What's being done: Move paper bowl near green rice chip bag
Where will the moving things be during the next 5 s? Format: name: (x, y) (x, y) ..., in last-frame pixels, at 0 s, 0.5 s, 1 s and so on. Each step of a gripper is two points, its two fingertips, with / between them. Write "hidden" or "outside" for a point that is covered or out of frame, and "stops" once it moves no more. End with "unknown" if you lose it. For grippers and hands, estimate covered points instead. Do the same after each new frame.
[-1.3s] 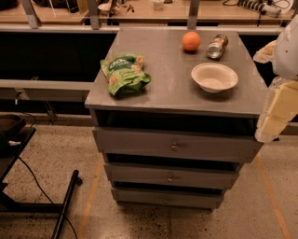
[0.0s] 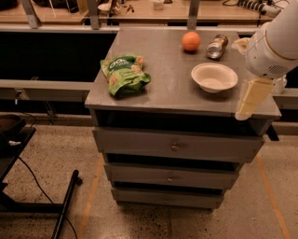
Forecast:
white paper bowl: (215, 77) (215, 77) (215, 77) (215, 77) (215, 77) (213, 76) (210, 72) (202, 66) (187, 63) (172, 61) (159, 63)
robot gripper: (233, 46)/(240, 117) (239, 45)/(246, 114) (241, 44)/(250, 110) (238, 45)/(249, 106) (228, 57)/(237, 101) (225, 68)/(228, 90) (220, 71)/(221, 83) (211, 68)/(212, 77) (196, 63)/(199, 73) (181, 61)/(185, 71) (169, 59)/(173, 70)

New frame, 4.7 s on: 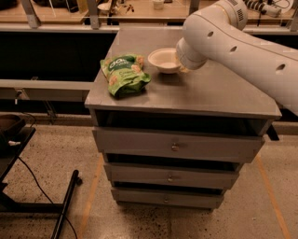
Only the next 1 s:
white paper bowl: (168, 60) (159, 64) (160, 67)
robot gripper: (176, 60)/(180, 70) (166, 57)/(176, 75) (157, 49)/(184, 92)

